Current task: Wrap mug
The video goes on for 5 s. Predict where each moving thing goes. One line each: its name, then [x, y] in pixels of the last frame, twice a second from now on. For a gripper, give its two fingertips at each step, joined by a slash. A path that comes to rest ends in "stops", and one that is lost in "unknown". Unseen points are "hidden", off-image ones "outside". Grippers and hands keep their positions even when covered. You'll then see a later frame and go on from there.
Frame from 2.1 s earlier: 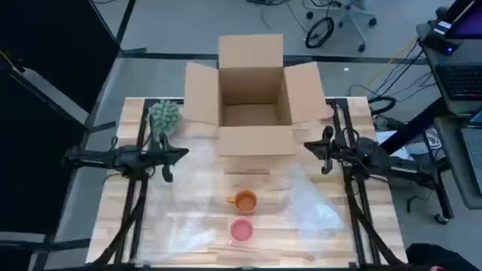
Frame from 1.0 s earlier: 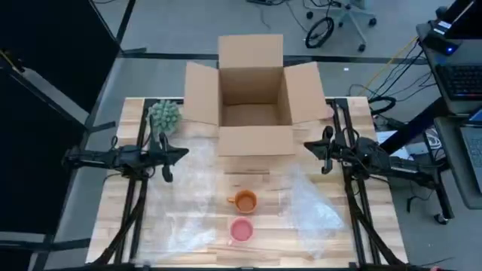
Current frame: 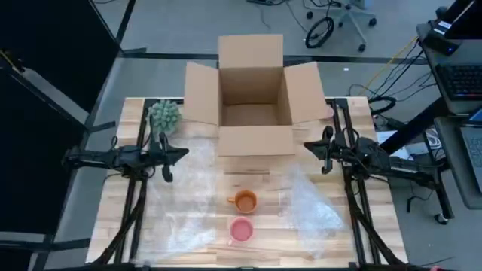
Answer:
left gripper: [188, 150]/[188, 151] [188, 150]/[188, 151] [188, 150]/[188, 151] [188, 150]/[188, 151] [188, 150]/[188, 151] [185, 144]/[185, 146] [181, 137]/[182, 138] [179, 132]/[180, 133] [181, 136]/[181, 138] [183, 141]/[183, 142] [182, 140]/[183, 142]
right gripper: [304, 145]/[304, 143] [304, 145]/[304, 143] [304, 145]/[304, 143] [304, 145]/[304, 143] [313, 138]/[313, 136] [313, 141]/[313, 138] [309, 147]/[310, 141] [305, 155]/[308, 147] [303, 174]/[307, 165] [301, 192]/[306, 183] [299, 198]/[303, 190]

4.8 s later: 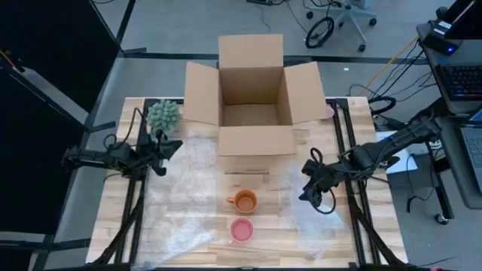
clear bubble wrap sheet: [310, 209] [310, 208] [304, 202] [296, 197] [300, 203] [306, 205] [305, 203] stops
right gripper: [298, 199]/[304, 189] [300, 197]/[302, 192] [295, 191]/[296, 189] [299, 187]/[300, 186] [321, 199]/[322, 196] [330, 209]/[331, 206] [326, 196]/[327, 194] [322, 198]/[323, 195] [311, 193]/[312, 190] [323, 196]/[324, 194] [299, 199]/[300, 196]

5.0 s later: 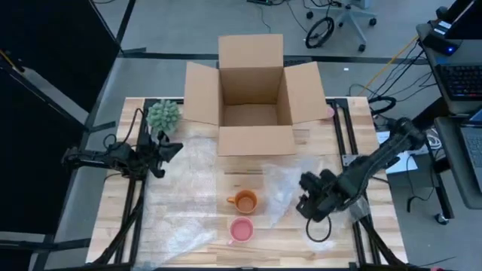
clear bubble wrap sheet: [306, 200] [310, 214] [308, 217] [306, 210] [306, 209] [305, 209] [305, 209] [305, 209] [303, 204] [303, 200] [303, 205]
right gripper: [299, 199]/[300, 196] [303, 221]/[304, 218] [297, 211]/[300, 202] [298, 187]/[301, 174] [292, 195]/[295, 184] [291, 188]/[293, 175] [285, 184]/[288, 172] [288, 202]/[289, 189] [282, 182]/[283, 171] [279, 177]/[281, 168] [287, 196]/[290, 188]

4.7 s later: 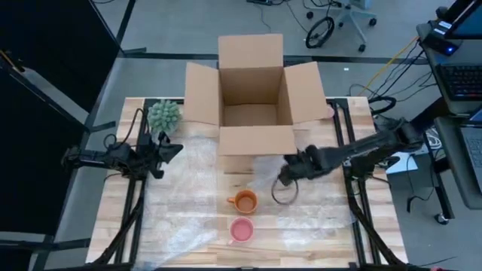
orange mug: [245, 202] [245, 202] [245, 202] [245, 202] [245, 202] [245, 202] [245, 202] [245, 202] [246, 201] [270, 200] [297, 198]
clear bubble wrap sheet: [304, 199] [303, 208] [303, 217] [304, 213] [305, 209] [307, 205] stops
right gripper: [278, 178]/[282, 169] [293, 208]/[296, 201] [308, 238]/[310, 234] [301, 211]/[304, 205] [294, 183]/[298, 175] [287, 156]/[292, 145] [269, 175]/[274, 164] [251, 194]/[256, 184] [246, 199]/[249, 193] [269, 197]/[271, 194] [297, 196]/[299, 192]

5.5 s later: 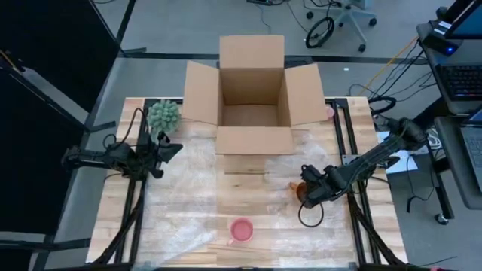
clear bubble wrap sheet: [307, 205] [305, 205] [305, 205] [305, 205] [305, 205] [305, 206] [304, 206] [304, 192] [303, 184] stops
right gripper: [304, 194]/[310, 187] [303, 201]/[310, 187] [297, 229]/[300, 216] [295, 247]/[296, 236] [296, 259]/[297, 250] [296, 263]/[297, 259] [295, 259]/[296, 256] [303, 220]/[304, 217] [303, 194]/[304, 192] [301, 191]/[302, 188] [297, 190]/[300, 182]

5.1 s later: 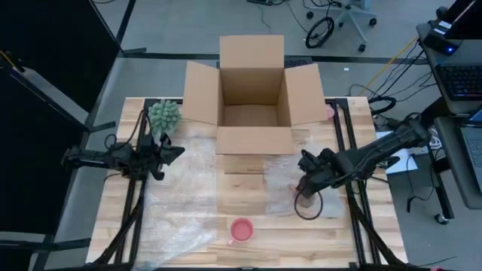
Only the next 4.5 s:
orange mug: [304, 196] [303, 196] [303, 196] [303, 196] [303, 196] [302, 196] [300, 196] [299, 206] [297, 210] [297, 212]
clear bubble wrap sheet: [302, 182] [302, 182] [302, 182] [302, 182] [302, 182] [300, 183] [298, 183] [295, 190] [293, 194] [292, 196]
right gripper: [296, 190]/[300, 181] [297, 200]/[300, 189] [298, 210]/[300, 197] [297, 209]/[301, 195] [296, 206]/[302, 191] [295, 204]/[301, 191] [294, 202]/[300, 192] [293, 211]/[297, 202] [291, 215]/[295, 206] [290, 217]/[294, 209]

